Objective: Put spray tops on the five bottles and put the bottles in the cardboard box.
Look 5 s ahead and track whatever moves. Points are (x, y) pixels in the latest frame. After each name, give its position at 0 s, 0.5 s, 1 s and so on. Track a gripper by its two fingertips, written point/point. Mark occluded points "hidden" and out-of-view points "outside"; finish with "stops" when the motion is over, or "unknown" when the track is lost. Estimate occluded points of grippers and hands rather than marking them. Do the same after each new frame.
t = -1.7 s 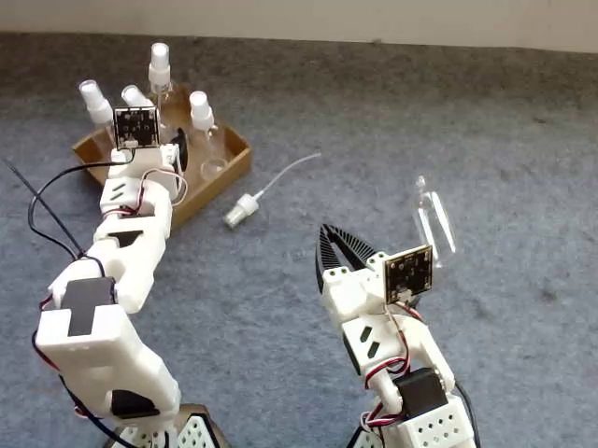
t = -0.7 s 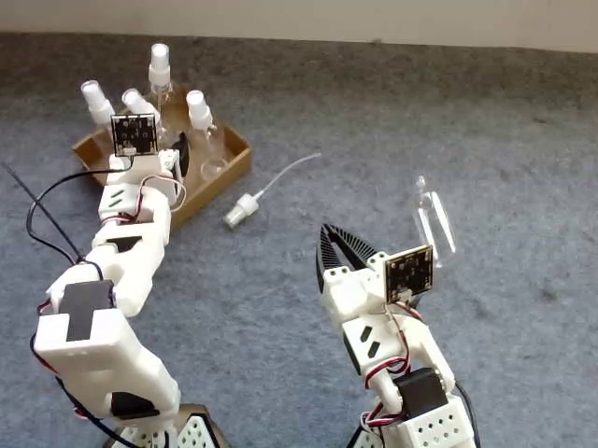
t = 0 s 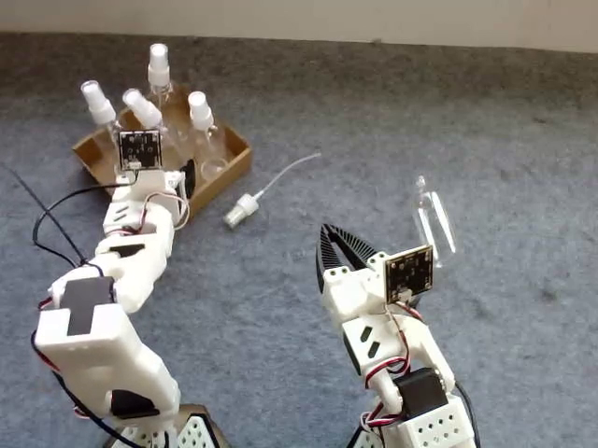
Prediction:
clear open bottle: (435, 223) (435, 223) (435, 223) (435, 223) (435, 223) (435, 223) (431, 223) (423, 224) (415, 224) (392, 226) (352, 229)
left gripper: (144, 162)/(192, 160) (143, 167)/(191, 164) (143, 171)/(190, 168) (142, 175)/(189, 173) (157, 207)/(195, 205) (196, 248)/(218, 251) (217, 264)/(236, 269) stops
right gripper: (321, 225)/(327, 224) (321, 225)/(327, 224) (321, 225)/(327, 224) (321, 225)/(327, 224) (345, 222)/(351, 221) (404, 214)/(410, 214) (439, 213)/(445, 212) (442, 219)/(448, 219) (445, 226)/(450, 226) (422, 227)/(428, 226) (385, 221)/(390, 220)

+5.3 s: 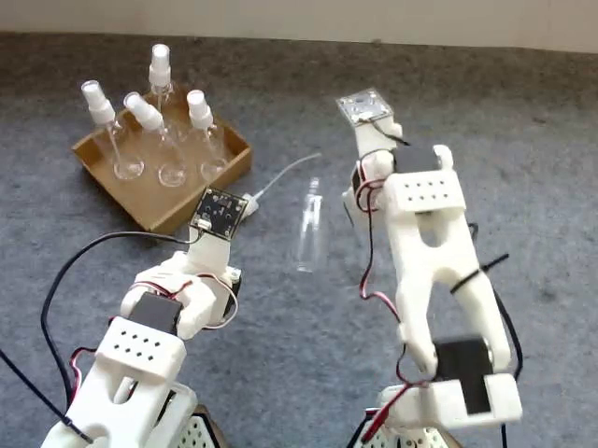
clear open bottle: (310, 227) (321, 228) (315, 228) (315, 228) (315, 228) (314, 228) (312, 228) (308, 224) (298, 196) (289, 196) (236, 229)
left gripper: (219, 268)/(237, 273) (221, 251)/(240, 256) (235, 227)/(270, 234) (262, 214)/(299, 223) (282, 211)/(322, 220) (293, 216)/(338, 223) (292, 220)/(337, 227) (292, 218)/(332, 224) (284, 189)/(327, 194) (270, 189)/(318, 197) (221, 210)/(272, 220)
right gripper: (364, 211)/(370, 209) (378, 234)/(384, 232) (373, 270)/(378, 268) (379, 270)/(385, 269) (388, 267)/(394, 265) (396, 262)/(401, 262) (394, 268)/(400, 267) (393, 271)/(399, 270) (393, 271)/(399, 270) (385, 271)/(391, 270) (383, 271)/(389, 270)

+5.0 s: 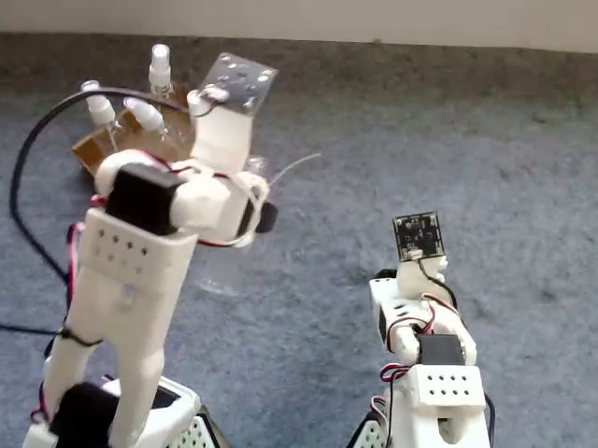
clear open bottle: (236, 229) (191, 258) (173, 260) (146, 252) (138, 251) stops
white spray top with tube: (261, 194) (261, 194) (261, 194) (261, 194) (261, 194) (261, 194) (263, 189) hidden (293, 183) stops
left gripper: (221, 210)/(272, 220) (174, 237)/(226, 240) (155, 240)/(207, 235) (124, 238)/(175, 223) (115, 239)/(166, 222) stops
right gripper: (383, 271)/(389, 270) (371, 264)/(376, 262) (351, 244)/(357, 241) (307, 217)/(317, 213) (263, 212)/(286, 212) (245, 211)/(276, 215) (245, 213)/(273, 217) (271, 199)/(295, 207) (282, 195)/(305, 207) (280, 182)/(304, 192) (280, 182)/(304, 191)

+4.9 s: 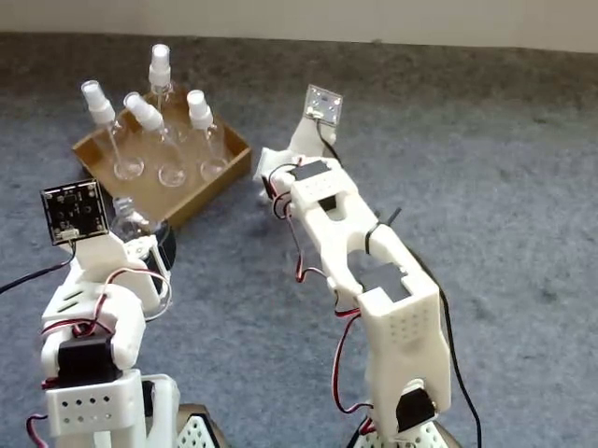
white spray top with tube: (293, 183) (303, 190) (309, 194) hidden hidden hidden (333, 260) (329, 250) (326, 239) (321, 221) (321, 215)
right gripper: (277, 180)/(303, 189) (293, 192)/(311, 199) (308, 209)/(319, 211) (320, 235)/(328, 226) (332, 253)/(340, 243) (344, 271)/(351, 261) (353, 283)/(360, 272) (353, 273)/(360, 262) (353, 262)/(359, 251) (350, 238)/(355, 226) (348, 230)/(352, 216)

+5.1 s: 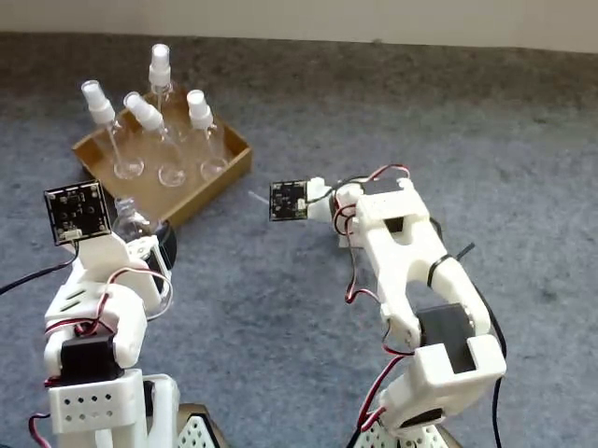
clear open bottle: (140, 253) (144, 255) (145, 255) (145, 255) (147, 255) (153, 254) stops
left gripper: (118, 239)/(168, 221) (122, 241)/(172, 223) (122, 241)/(173, 223) (122, 241)/(173, 224) (124, 240)/(175, 224) (131, 239)/(181, 225) stops
right gripper: (348, 230)/(351, 215) (347, 231)/(351, 206) (346, 225)/(354, 204) (347, 218)/(366, 211) (350, 211)/(376, 218) (360, 203)/(379, 227) (357, 206)/(375, 229) (358, 202)/(373, 224) (363, 205)/(379, 219) (371, 212)/(390, 214) (378, 219)/(401, 208)

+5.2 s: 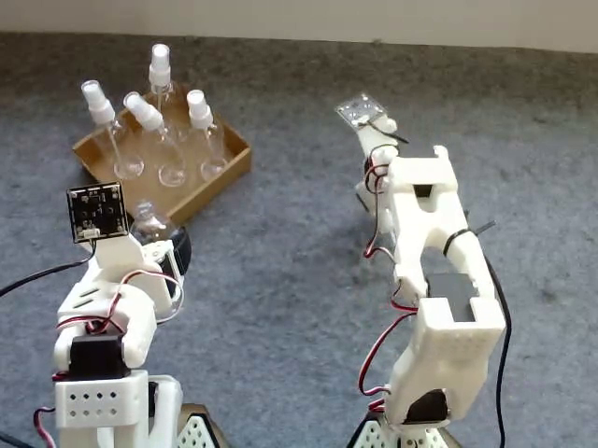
clear open bottle: (155, 256) (155, 256) (155, 256) (155, 256) (155, 256) (155, 256) (155, 256) (155, 256) (155, 256) (168, 258) (184, 262)
white spray top with tube: hidden hidden (402, 247) (402, 248) (399, 247) (393, 241) (393, 244) (393, 245) (395, 252) (393, 243) (389, 229)
left gripper: (133, 240)/(183, 226) (133, 240)/(183, 226) (133, 240)/(183, 226) (133, 240)/(183, 226) (133, 240)/(183, 226) (133, 240)/(183, 226) (133, 240)/(183, 226) (133, 240)/(183, 226) (133, 240)/(183, 226) (145, 241)/(199, 232) (160, 243)/(218, 239)
right gripper: (381, 222)/(406, 206) (384, 226)/(409, 210) (387, 230)/(411, 215) (384, 235)/(406, 223) (380, 228)/(398, 222) (375, 213)/(393, 208) (378, 220)/(395, 215) (376, 231)/(393, 227) (373, 234)/(390, 230) (370, 221)/(388, 216) (367, 205)/(386, 200)

